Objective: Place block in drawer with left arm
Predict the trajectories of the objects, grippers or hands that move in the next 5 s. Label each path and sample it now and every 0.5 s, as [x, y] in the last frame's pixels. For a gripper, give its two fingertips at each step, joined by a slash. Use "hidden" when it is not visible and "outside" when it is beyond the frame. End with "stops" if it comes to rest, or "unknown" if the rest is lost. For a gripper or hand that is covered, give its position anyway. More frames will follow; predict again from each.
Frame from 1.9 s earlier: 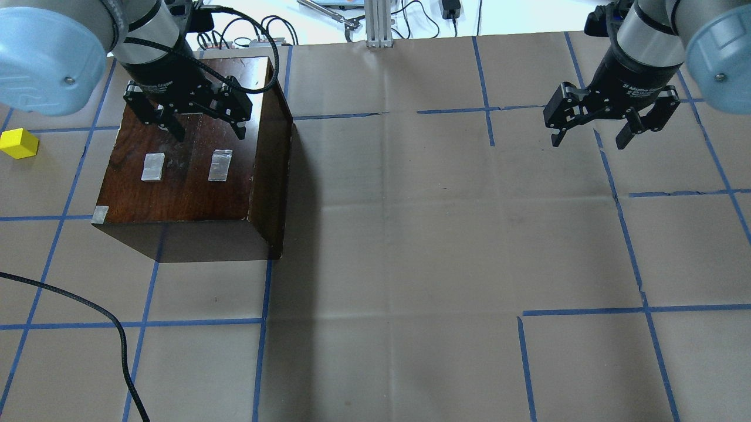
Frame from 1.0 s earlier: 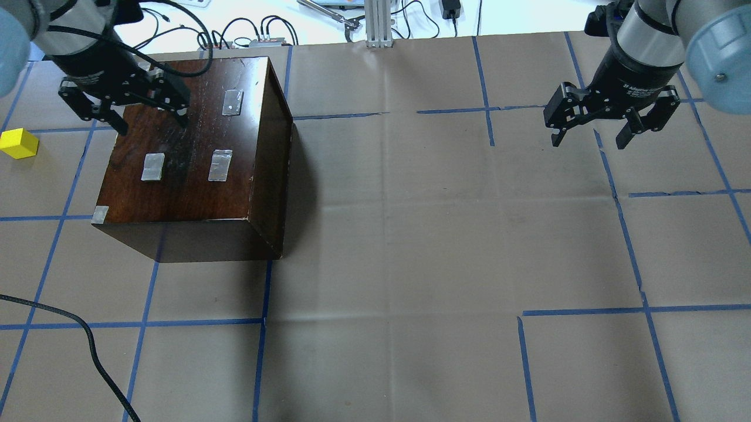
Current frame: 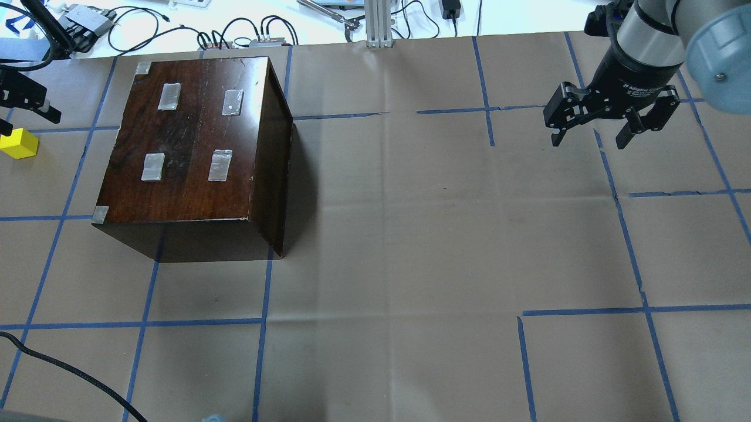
wooden drawer: hidden hidden hidden hidden hidden hidden hidden [169, 157] [156, 158] [148, 158] [139, 159]
robot's left gripper: [14, 131]/[59, 120] [33, 137]/[72, 129] [50, 145]/[85, 138] [67, 155]/[100, 147] [81, 159]/[112, 151] [90, 161]/[120, 153] [90, 159]/[120, 152] [86, 158]/[116, 151] [69, 161]/[100, 154] [59, 159]/[90, 152] [50, 161]/[79, 155]

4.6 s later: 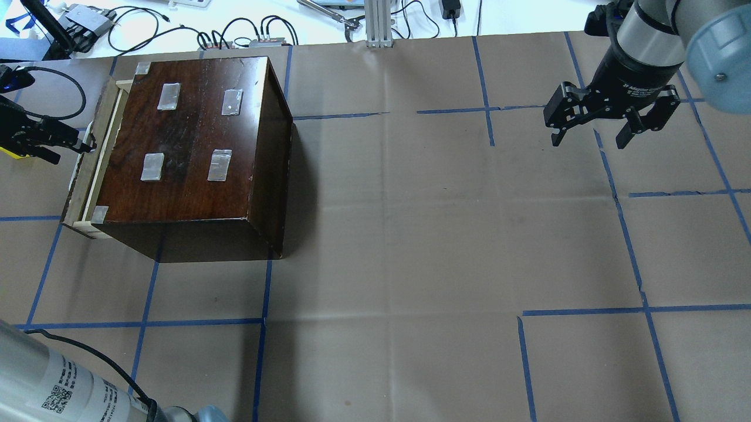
wooden drawer: [147, 158] [137, 159] [125, 159] [115, 161] [110, 161] stops
robot's left gripper: [58, 159]/[88, 153] [49, 162]/[79, 155] [36, 164]/[66, 158] [26, 163]/[57, 158] [11, 165]/[42, 160] outside/[30, 157] outside/[5, 133] outside outside outside/[13, 131] outside/[26, 141]

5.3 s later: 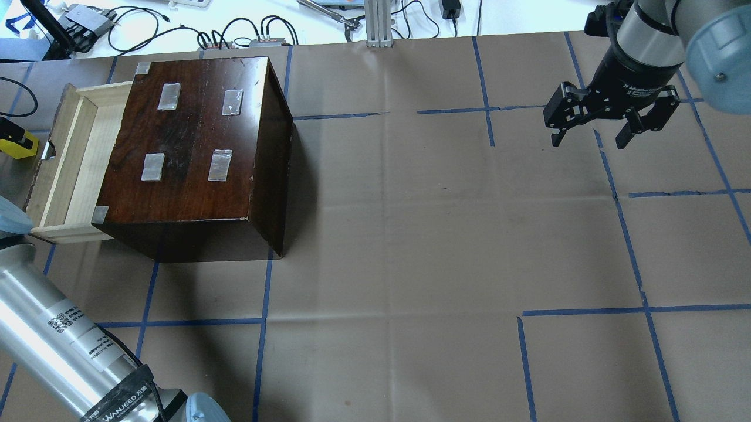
yellow block: [19, 143] [7, 137] [0, 132] hidden [6, 149] [35, 146] [71, 143] [94, 141] [96, 146] [99, 151] [99, 151]
robot's left gripper: outside/[26, 144] outside/[15, 141] outside outside outside [42, 142]/[68, 137] [75, 143]/[101, 138] [87, 145]/[112, 140] [61, 131]/[104, 123] [48, 126]/[96, 115] [87, 128]/[139, 110]

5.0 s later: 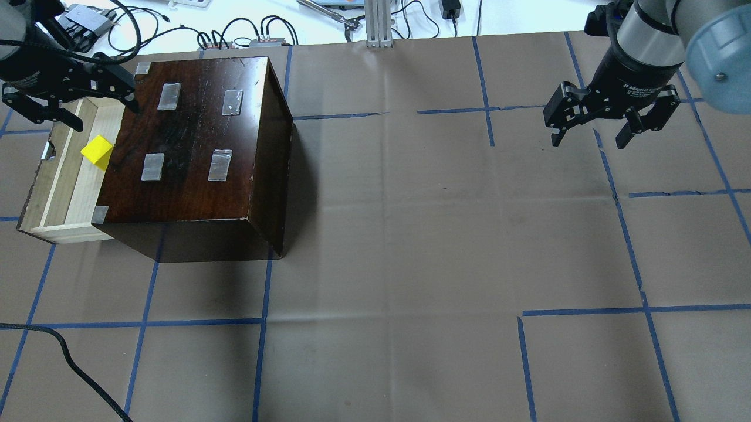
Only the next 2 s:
robot's left gripper: [87, 127]/[139, 110] [137, 137]/[191, 118] [178, 146]/[235, 132] [185, 155]/[241, 145] [193, 159]/[249, 160]

